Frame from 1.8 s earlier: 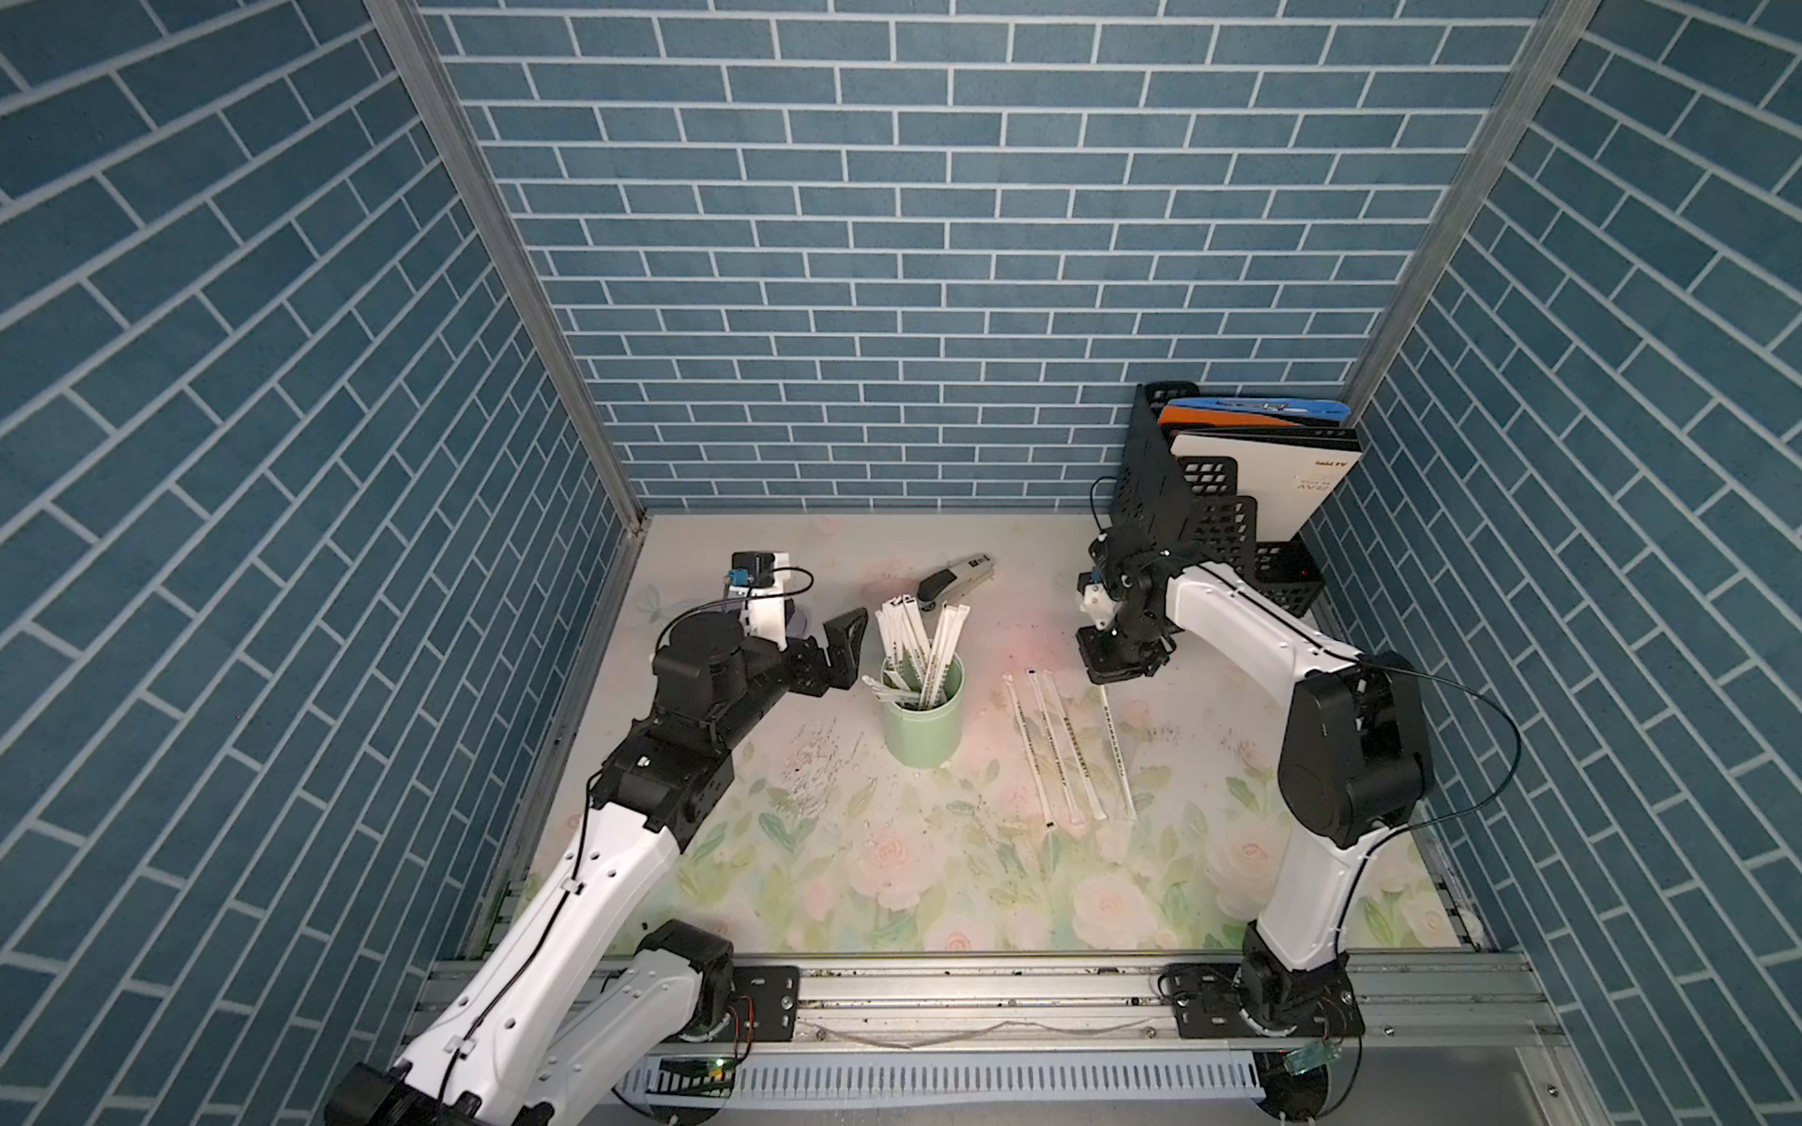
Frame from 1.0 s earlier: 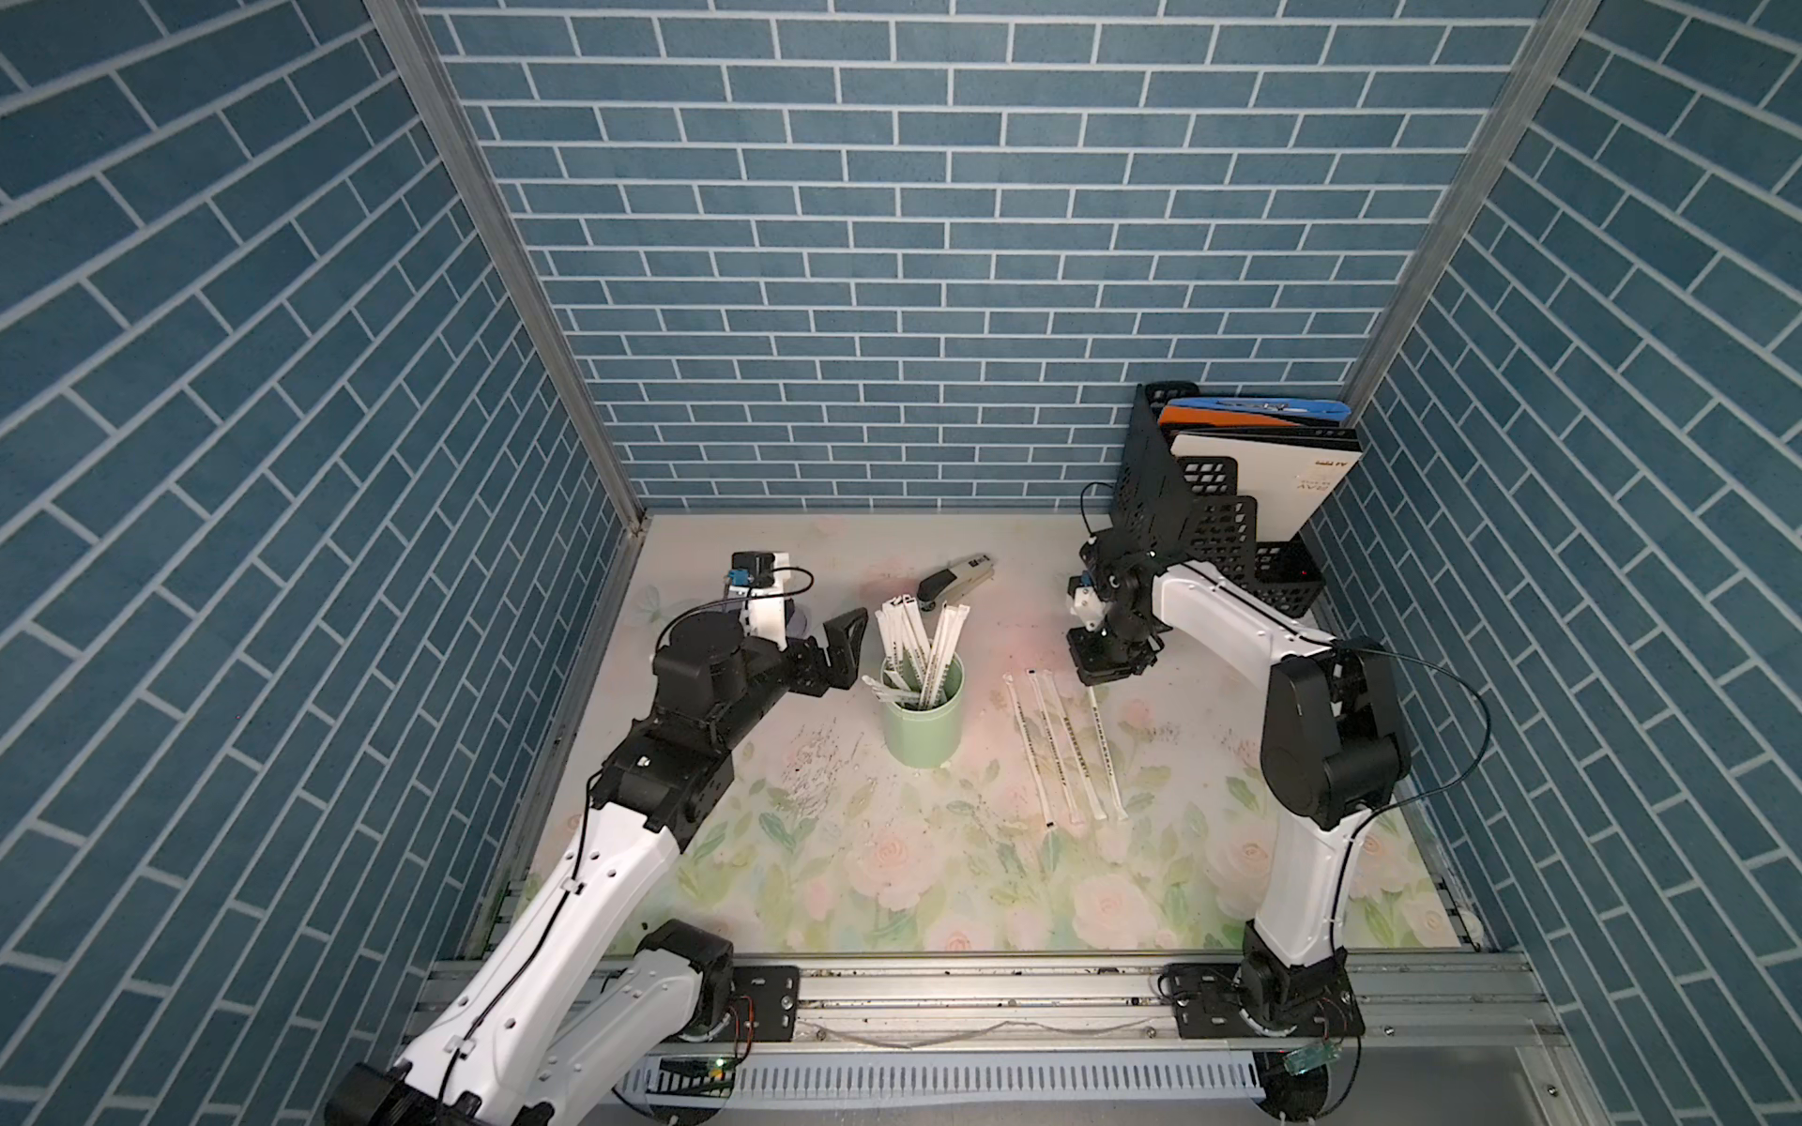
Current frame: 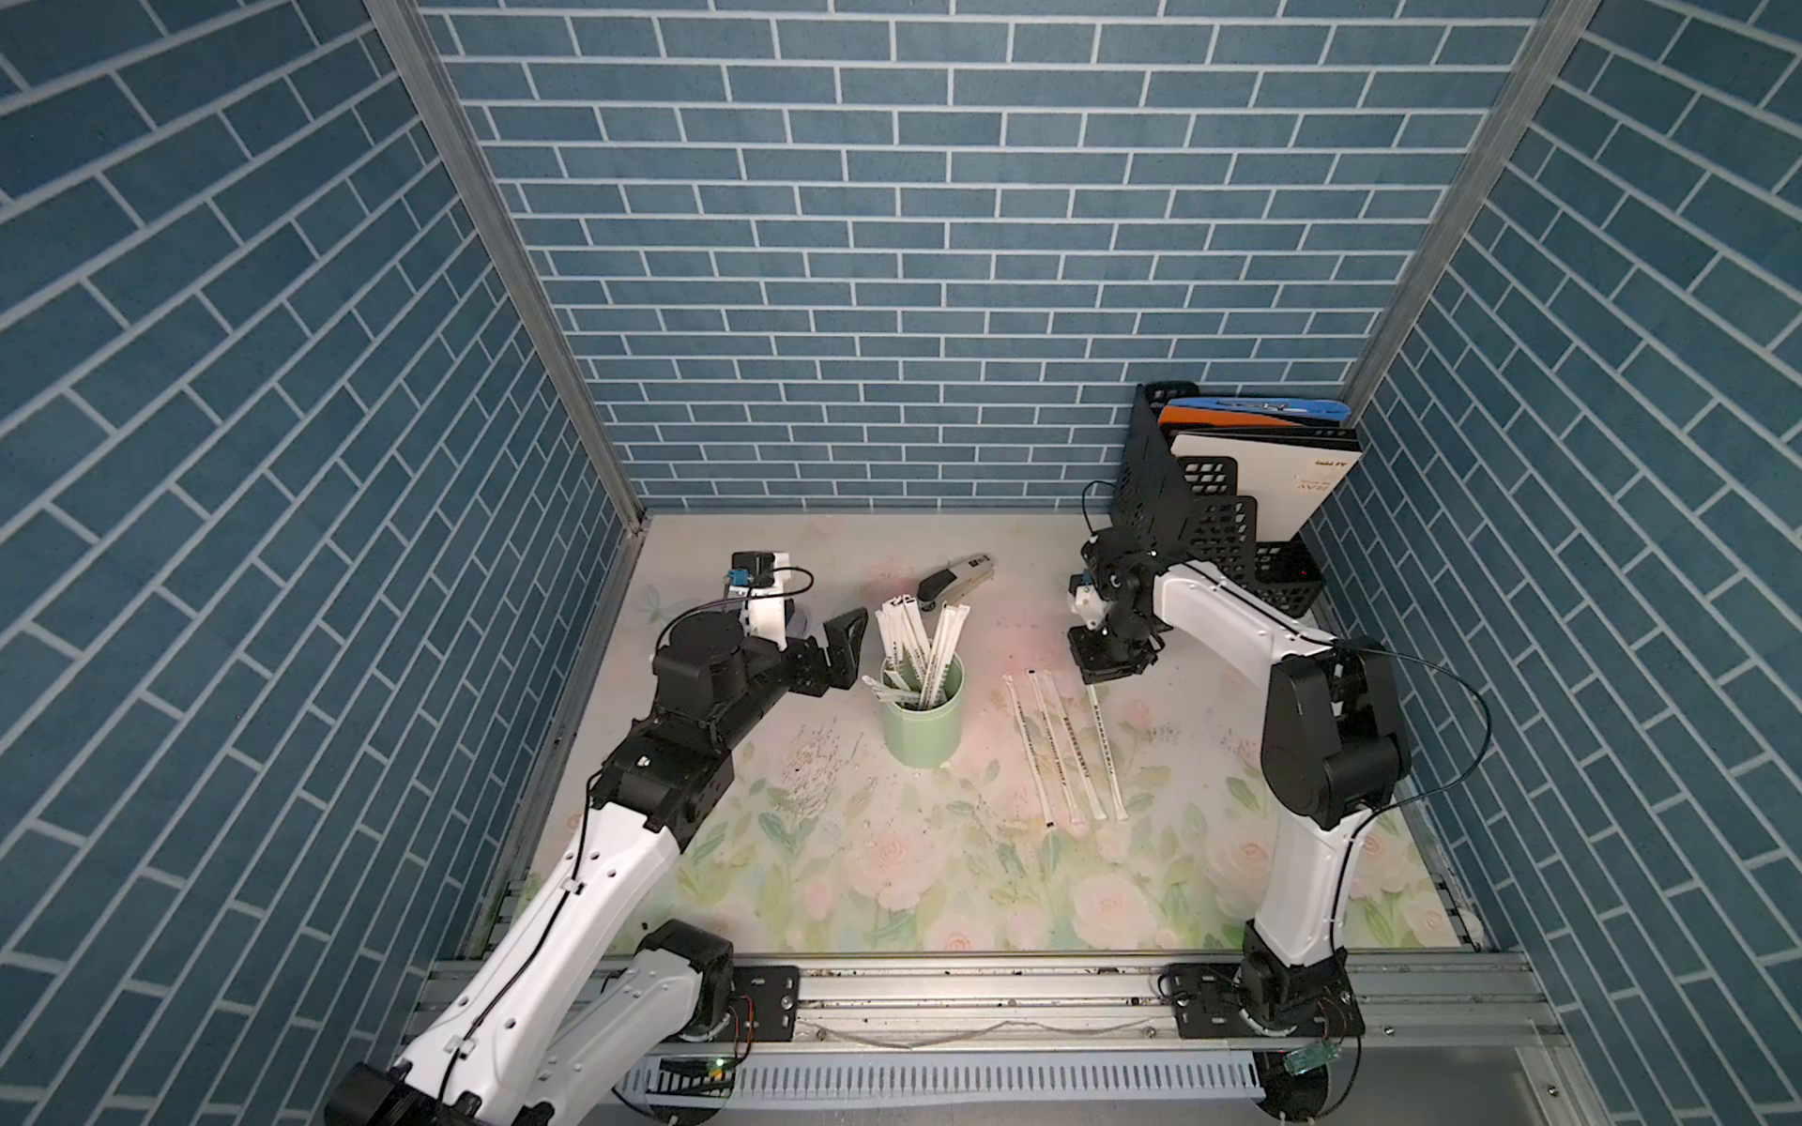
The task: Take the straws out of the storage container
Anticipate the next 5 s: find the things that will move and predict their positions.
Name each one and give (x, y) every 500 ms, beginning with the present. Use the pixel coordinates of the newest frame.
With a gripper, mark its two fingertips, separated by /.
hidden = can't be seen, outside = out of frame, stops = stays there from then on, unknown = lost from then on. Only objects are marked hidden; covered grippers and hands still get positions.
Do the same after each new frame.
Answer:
paper-wrapped straw: (940, 670) (940, 670) (940, 670) (940, 670) (940, 670) (938, 667) (943, 657) (957, 610) (1035, 569) (1137, 656) (1155, 730)
right gripper: (1087, 684)/(1092, 684) (1081, 681)/(1095, 678) (1000, 647)/(1011, 639) (958, 644)/(972, 630) (950, 639)/(961, 628) (946, 634)/(952, 628) (951, 623)/(957, 617) (968, 569)/(974, 563) (1038, 527)/(1044, 522) (1126, 610)/(1135, 610) (1135, 665)/(1143, 665)

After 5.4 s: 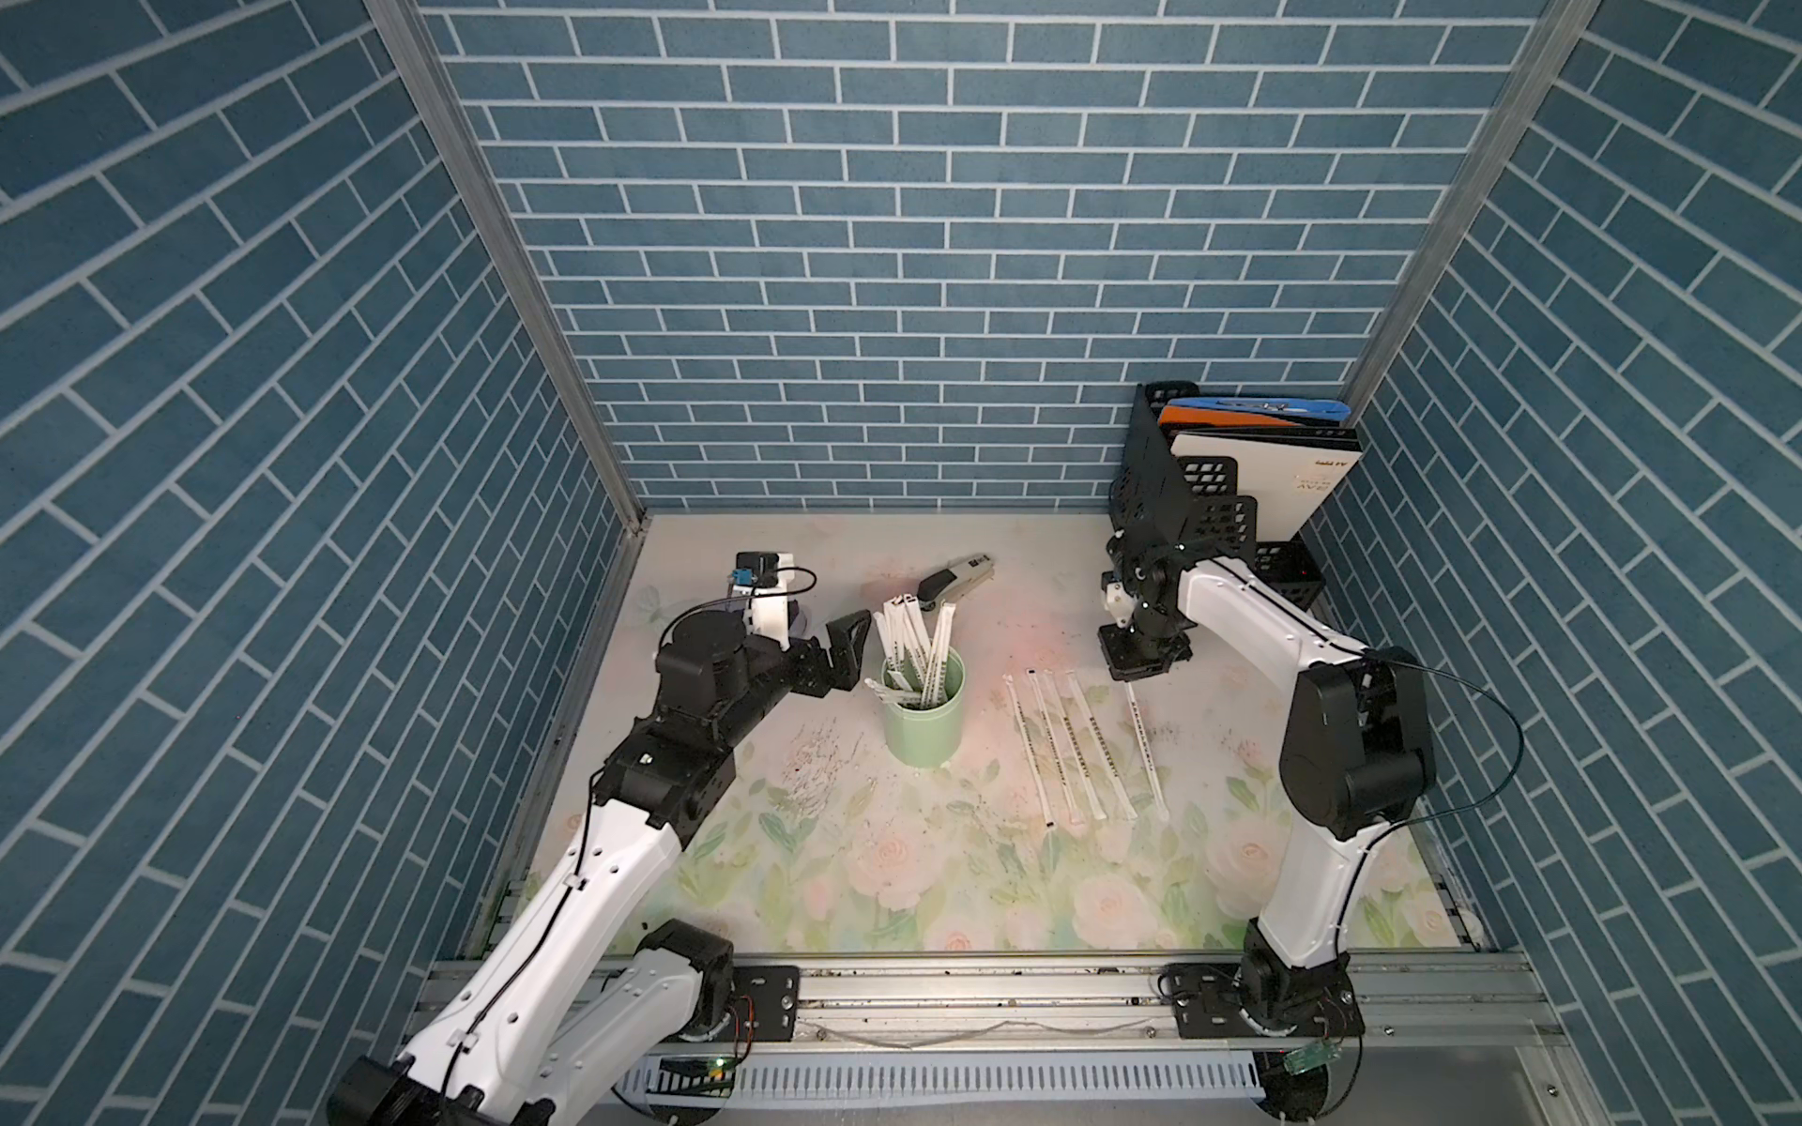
right gripper: (1123, 678)/(1132, 678) (1115, 681)/(1123, 681) (1112, 681)/(1121, 681) (1105, 681)/(1119, 677) (1096, 677)/(1106, 668) (1001, 658)/(1012, 647) (949, 645)/(960, 633) (940, 647)/(948, 634) (937, 644)/(943, 635) (939, 637)/(944, 631) (950, 610)/(956, 604)

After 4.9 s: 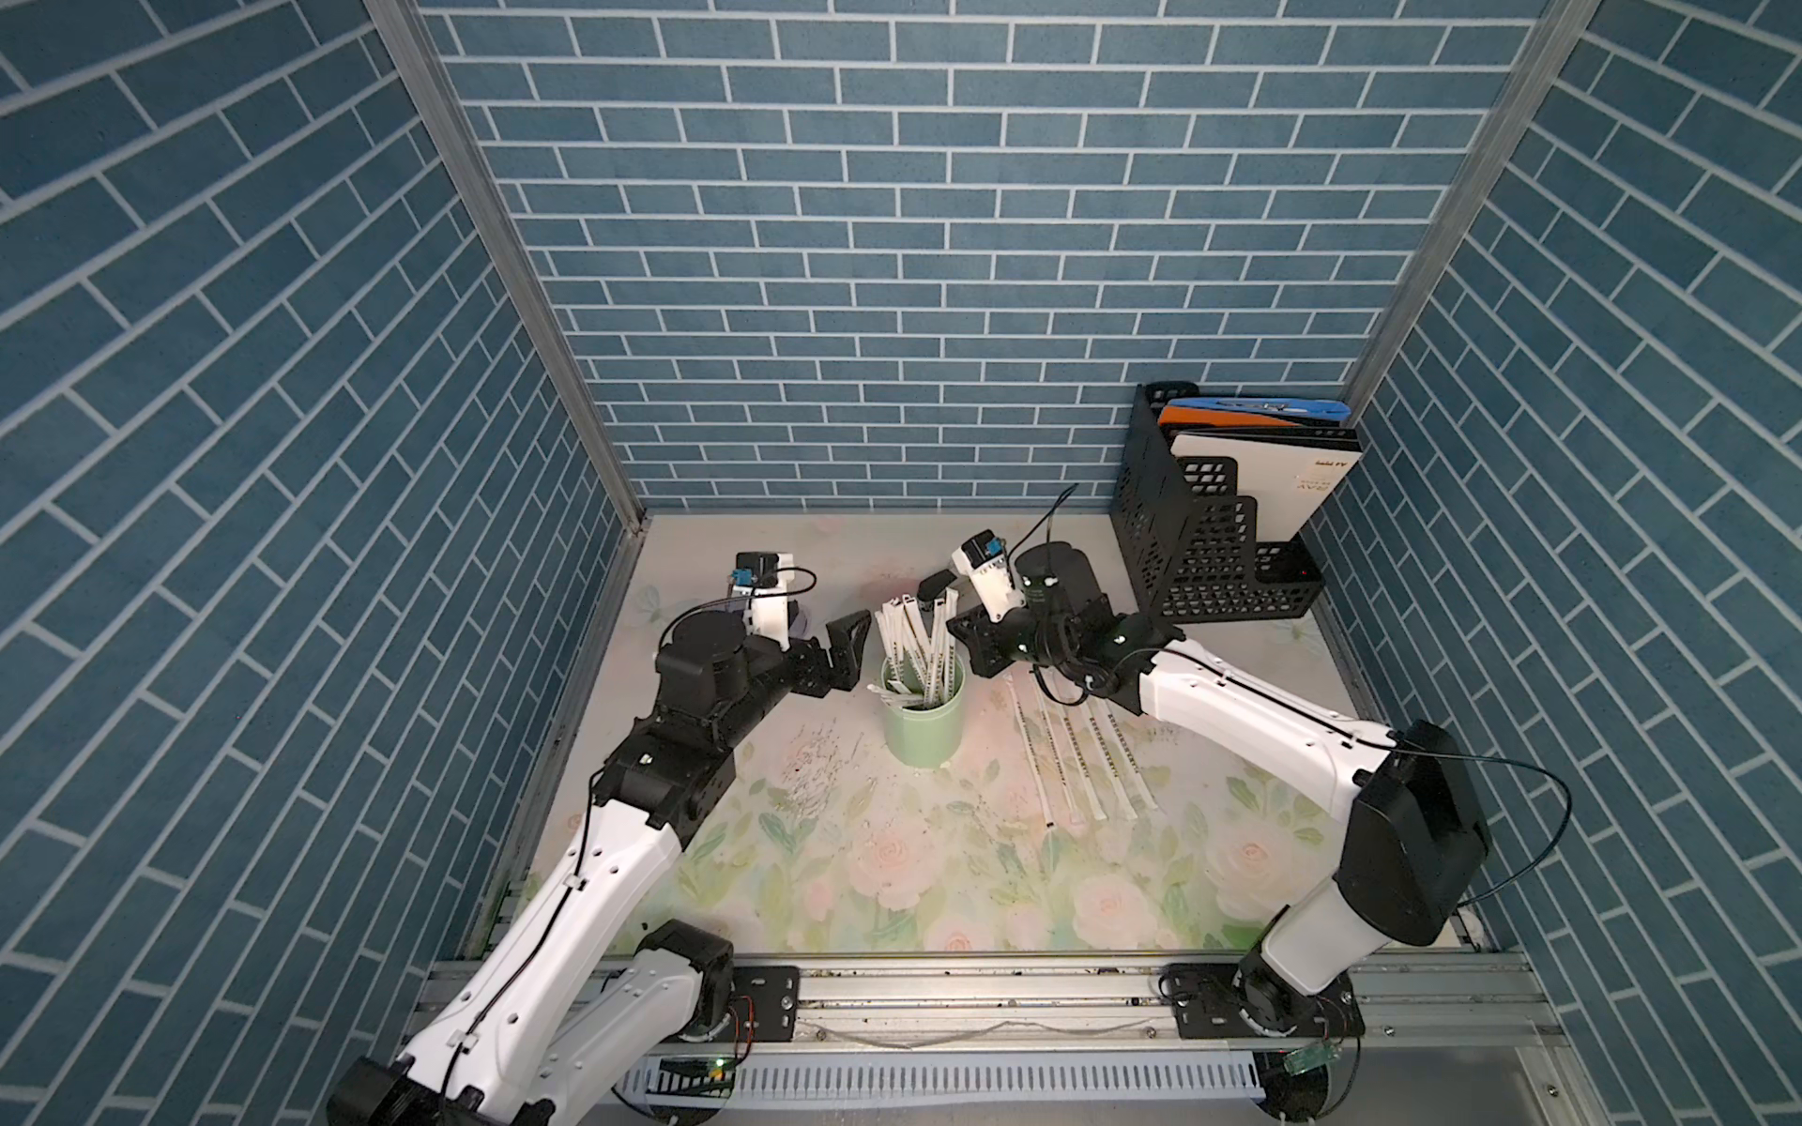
paper-wrapped straw: (938, 659) (969, 580) (1063, 604) (1140, 678) (1166, 731) (1160, 739) (1153, 743) stops
right gripper: (943, 628)/(949, 622) (977, 538)/(983, 532) (1059, 580)/(1067, 576) (1121, 636)/(1130, 635) (1142, 667)/(1151, 667) (1135, 674)/(1144, 674) (1130, 680)/(1138, 680) (1125, 683)/(1135, 683) (1117, 680)/(1131, 679) (1109, 676)/(1126, 673) (994, 661)/(1006, 650)

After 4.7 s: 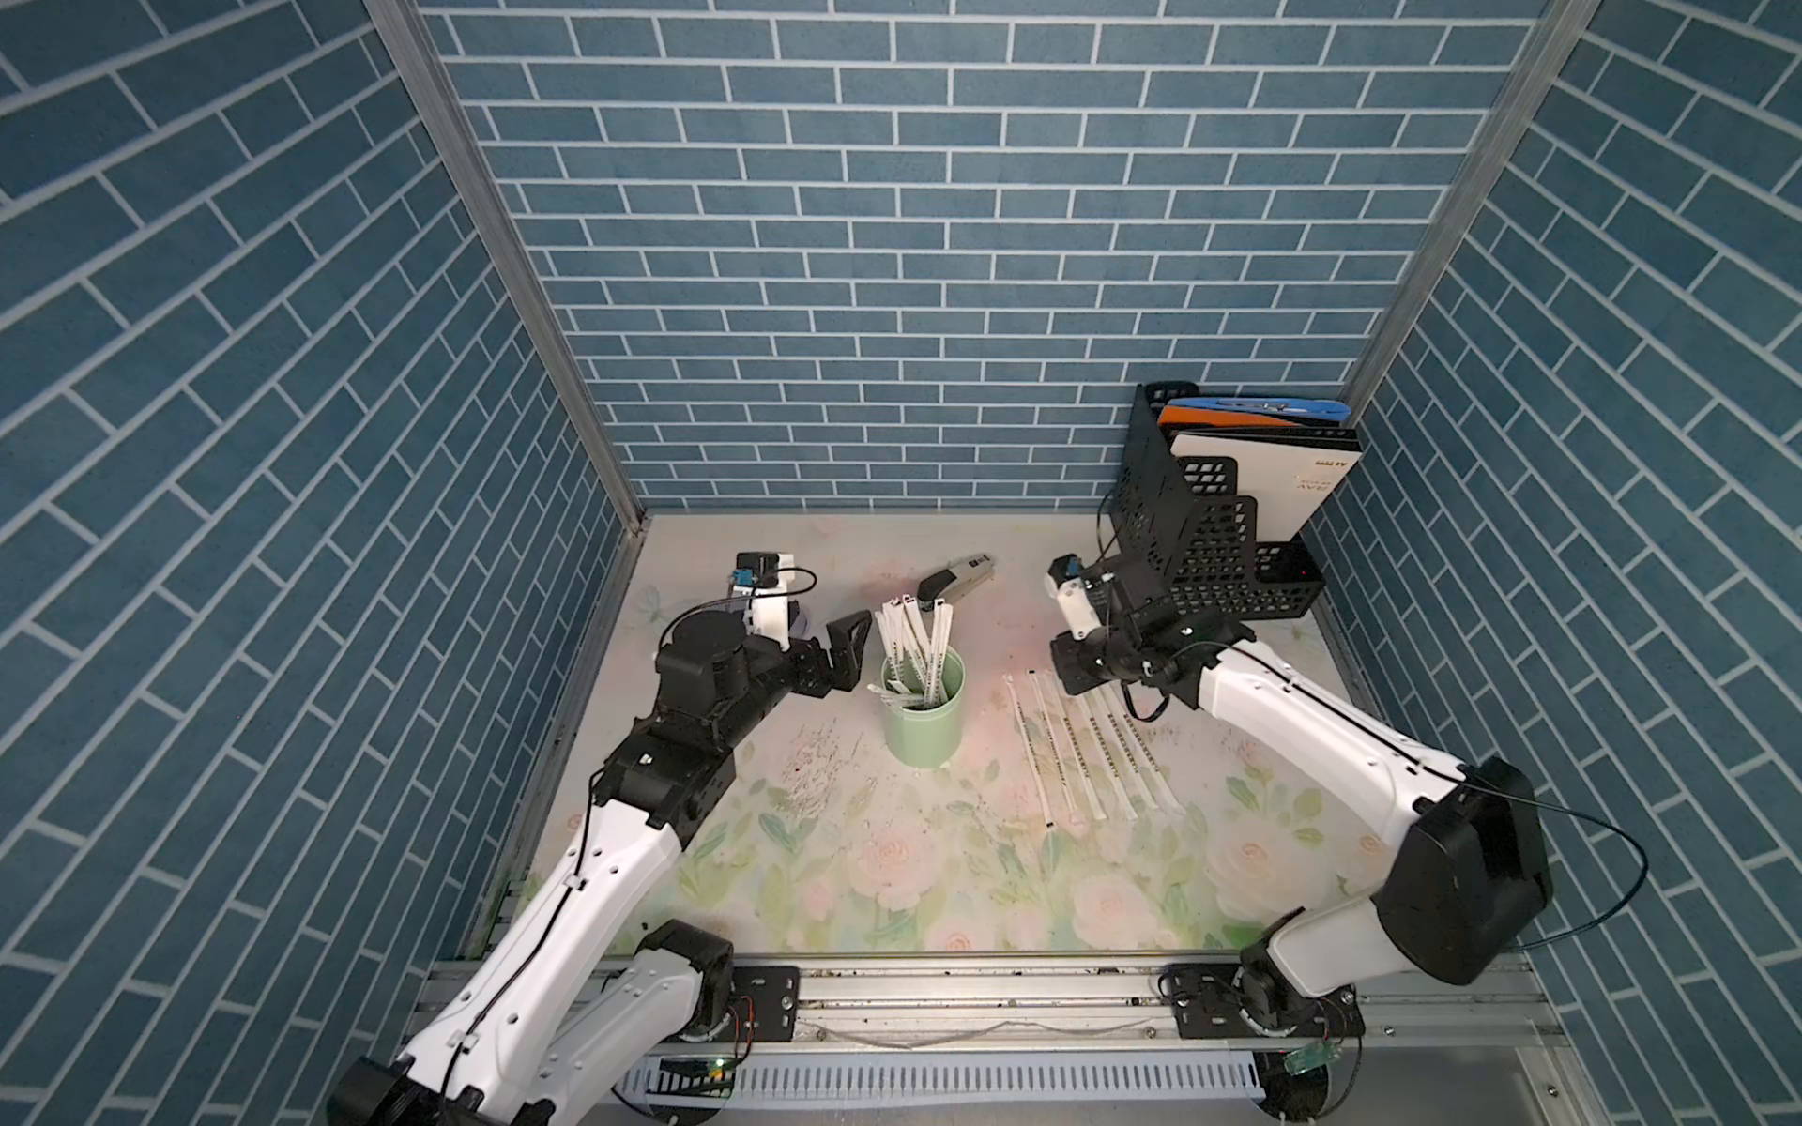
paper-wrapped straw: (935, 673) (935, 673) (935, 673) (935, 673) (935, 673) (935, 673) (943, 663) (948, 655) (951, 645) (941, 656) (935, 633)
right gripper: (1059, 681)/(1070, 670) (952, 647)/(963, 636) (935, 639)/(946, 628) (932, 639)/(943, 628) (934, 639)/(942, 631) (935, 639)/(940, 633) (941, 629)/(946, 624) (945, 621)/(951, 615) (948, 611)/(954, 605) (937, 620)/(942, 615) (932, 600)/(938, 594)

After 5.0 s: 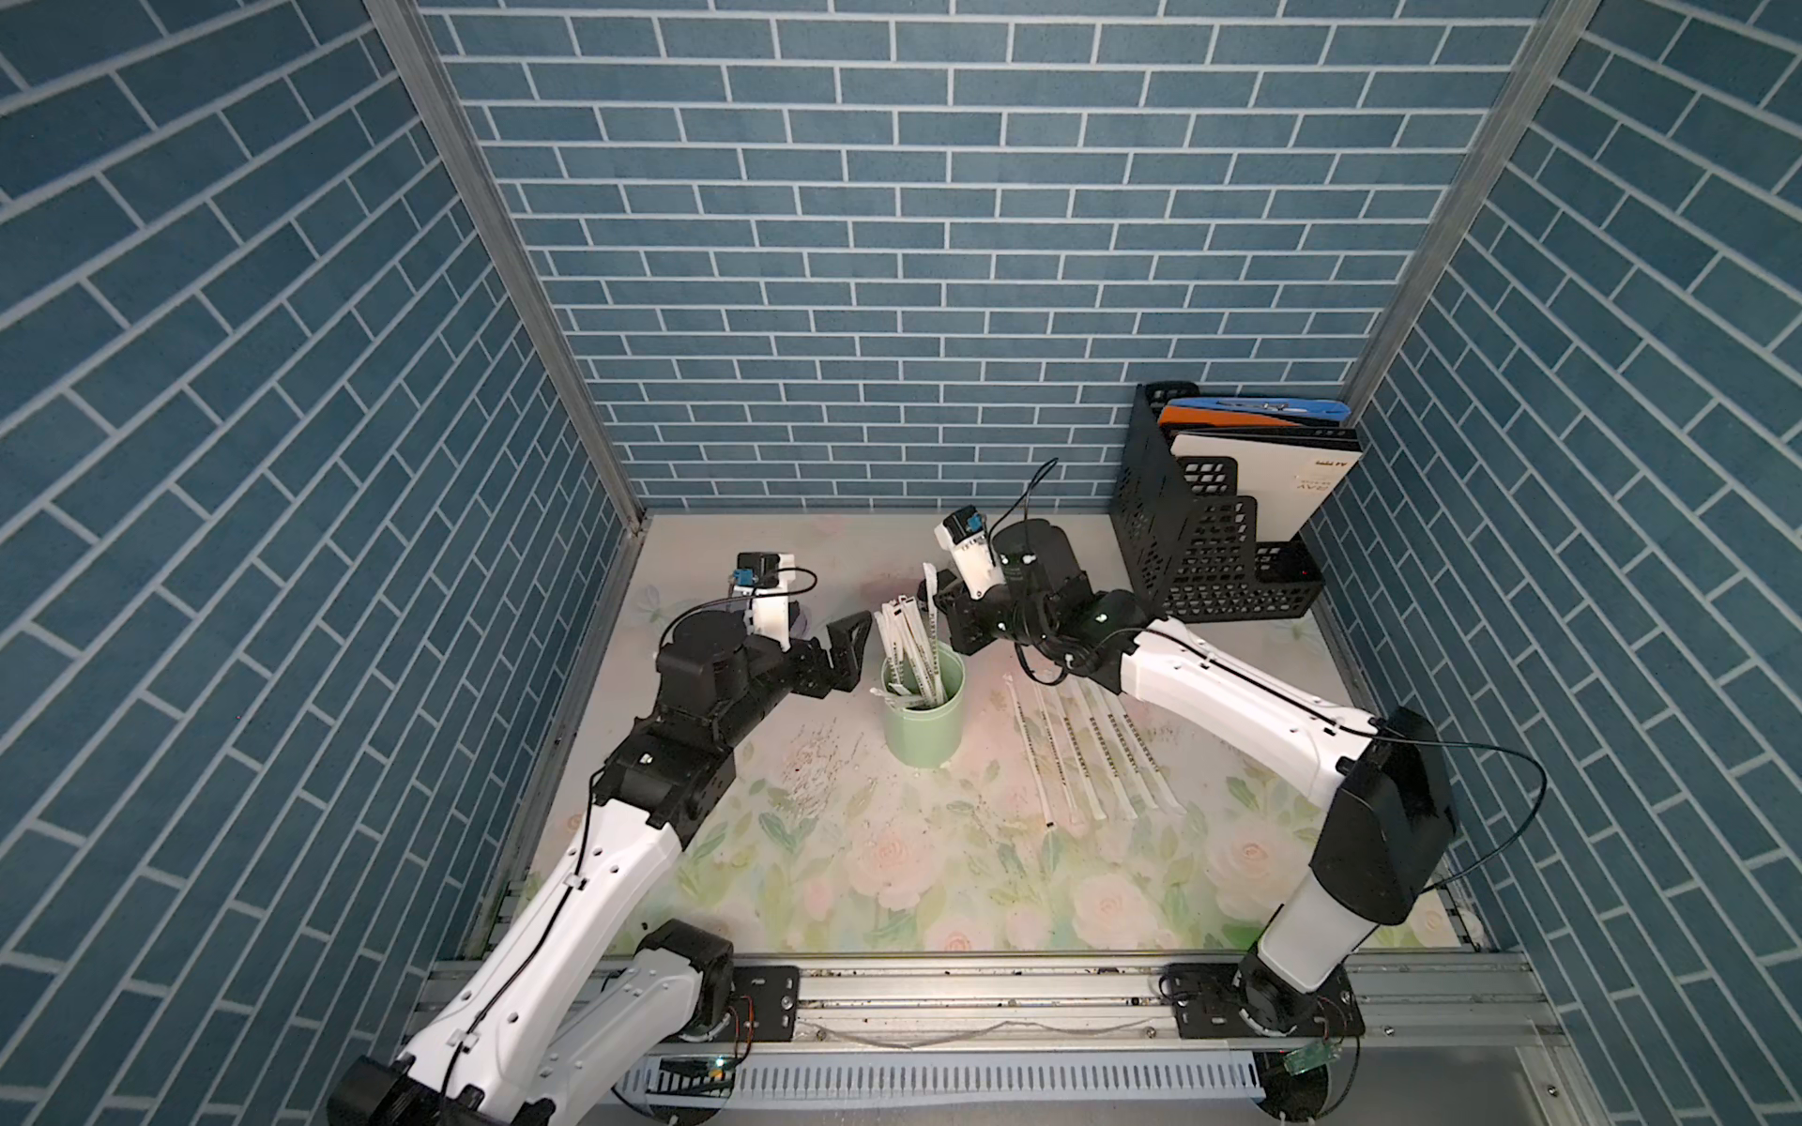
paper-wrapped straw: (935, 633) (949, 616) (971, 569) (1050, 557) (1129, 615) (1122, 624) stops
right gripper: (932, 600)/(938, 594) (946, 580)/(952, 574) (971, 532)/(977, 526) (1048, 535)/(1053, 529) (1121, 606)/(1130, 603) (1124, 635)/(1132, 632) stops

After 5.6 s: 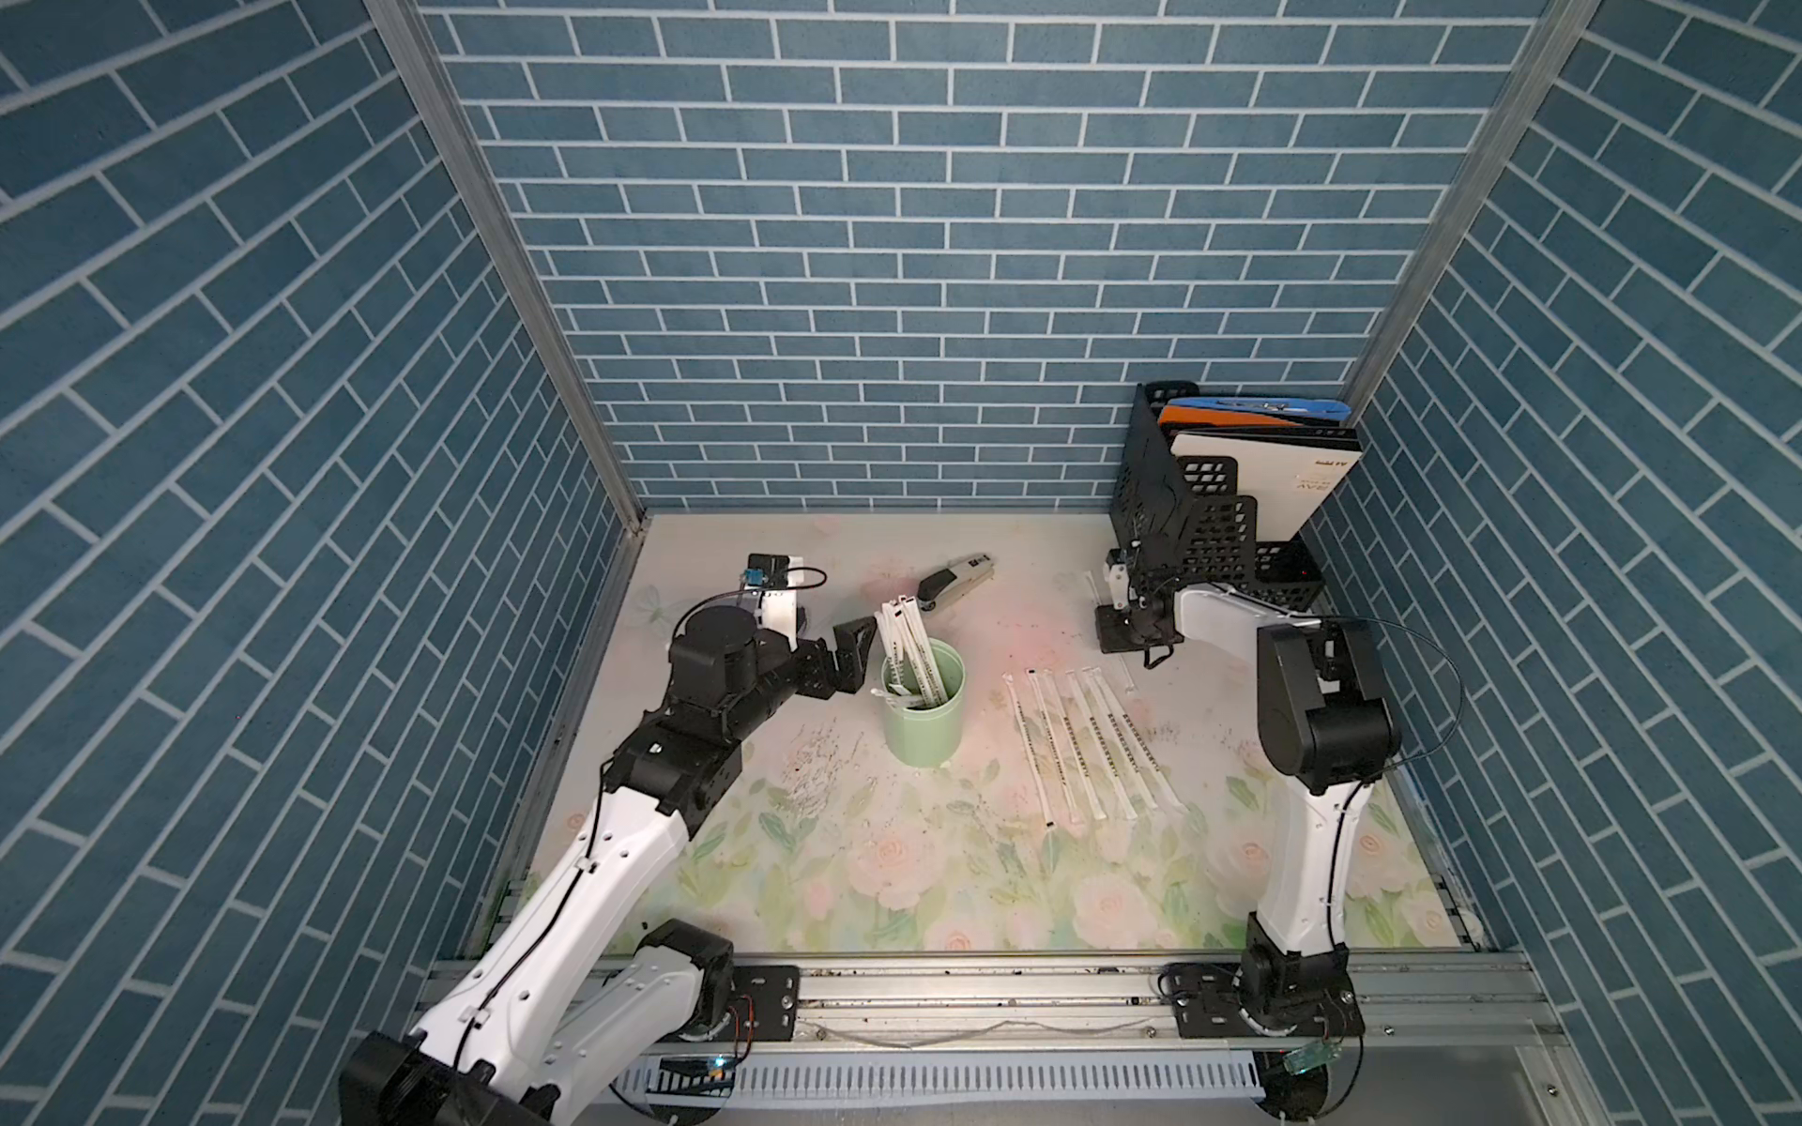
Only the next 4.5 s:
paper-wrapped straw: (1121, 631) (1144, 686) (1163, 726) stops
right gripper: (1118, 650)/(1126, 647) (1146, 707)/(1154, 704) (1157, 738)/(1166, 735) (1147, 735)/(1163, 731) (1083, 683)/(1096, 674) (945, 645)/(956, 633) (921, 645)/(931, 633) stops

